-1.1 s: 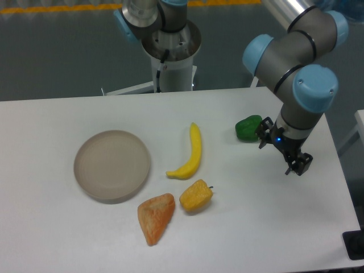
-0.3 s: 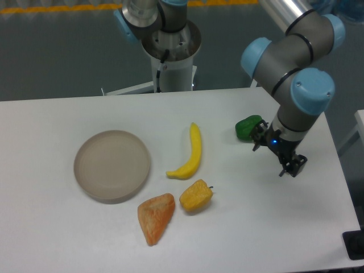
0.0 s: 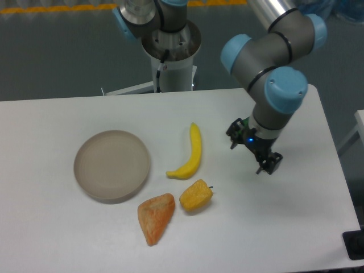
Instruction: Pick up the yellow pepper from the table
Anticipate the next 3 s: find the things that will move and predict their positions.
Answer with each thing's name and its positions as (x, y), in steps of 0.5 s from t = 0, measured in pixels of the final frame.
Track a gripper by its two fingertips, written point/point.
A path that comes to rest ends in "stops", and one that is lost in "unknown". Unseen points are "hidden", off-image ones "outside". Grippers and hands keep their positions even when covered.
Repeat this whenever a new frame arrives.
yellow bell pepper: (196, 196) (196, 196) (196, 196) (195, 196) (201, 196) (226, 187) (245, 172)
gripper: (259, 170)/(235, 148) (235, 189)/(210, 169) (211, 202)/(189, 180) (206, 206)/(186, 184) (199, 201)/(191, 192) (236, 188)/(230, 183) (255, 168)/(249, 163)

